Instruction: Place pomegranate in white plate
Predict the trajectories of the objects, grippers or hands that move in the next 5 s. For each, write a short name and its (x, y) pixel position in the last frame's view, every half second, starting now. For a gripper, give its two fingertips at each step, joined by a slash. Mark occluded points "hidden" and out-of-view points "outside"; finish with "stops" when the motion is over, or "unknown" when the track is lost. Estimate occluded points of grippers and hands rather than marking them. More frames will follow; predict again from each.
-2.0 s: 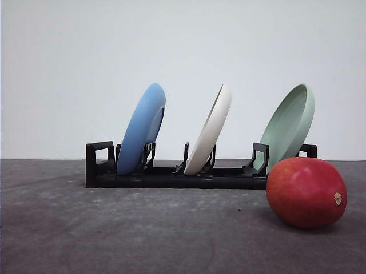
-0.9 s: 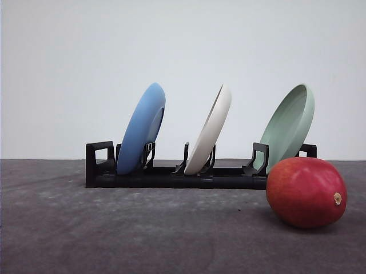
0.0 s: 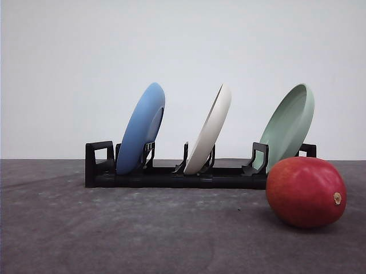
white plate: (208, 130) (208, 130) (208, 130) (208, 130) (208, 130) (208, 130) (208, 130) (205, 129) (204, 123) (208, 113) (202, 82)
robot's left gripper: outside outside outside (151, 35)/(169, 26) (199, 83)/(220, 78) (221, 94)/(242, 90) (218, 110)/(238, 108) (226, 112)/(227, 112) (227, 113)/(227, 113) (233, 96)/(233, 96) (233, 70)/(233, 70)

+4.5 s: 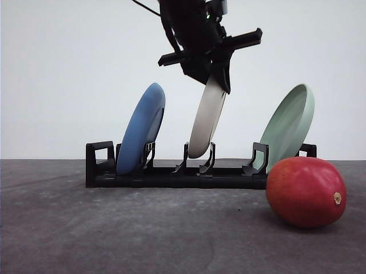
white plate: (208, 112) (201, 80) (194, 48) (168, 69) (142, 94) (144, 153) (141, 184) (142, 189) (144, 197) (142, 210) (140, 214)
robot's left gripper: (234, 94)/(234, 94) (233, 65)/(233, 65) (220, 20)/(220, 20) (187, 46)/(187, 46) (150, 95)/(150, 95) (144, 186)/(144, 186) (146, 213)/(146, 214) (146, 219)/(146, 219) (149, 219)/(149, 227) (143, 210)/(139, 246) (153, 145)/(156, 165)

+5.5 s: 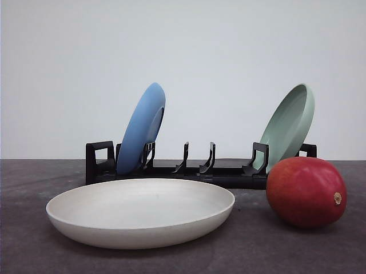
red pomegranate: (306, 192) (306, 192) (306, 192) (306, 192) (306, 192) (306, 192) (301, 183) (264, 153) (210, 133) (178, 150) (164, 171)
robot's right gripper: outside (309, 4)/(339, 20) (298, 101)/(337, 109) (284, 147)/(323, 149) (280, 186)/(324, 185) (281, 203)/(316, 202) (283, 202)/(312, 201) (244, 163)/(272, 164) (176, 121)/(206, 128) (143, 152)/(173, 156) (136, 179)/(168, 182)

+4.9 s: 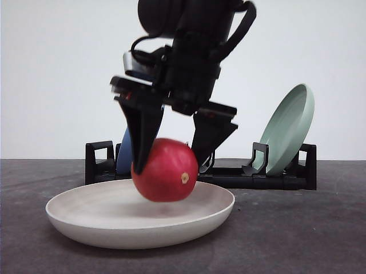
red pomegranate: (165, 170) (160, 177) (154, 179) (154, 180) (157, 182) (164, 184) (157, 182) (159, 183) stops
robot's right gripper: (138, 175)/(169, 178) (132, 183)/(165, 185) (123, 185)/(165, 187) (151, 96)/(186, 103) (251, 50)/(281, 60) (281, 38)/(306, 46) (292, 39)/(293, 39) stops

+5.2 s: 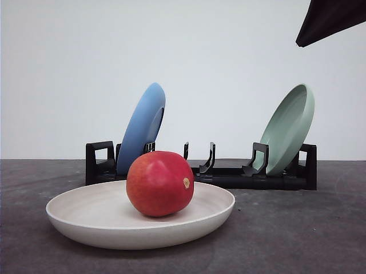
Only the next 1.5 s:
robot's right gripper: (292, 39)/(293, 39) (292, 39)/(293, 39) (314, 25)/(315, 25) outside

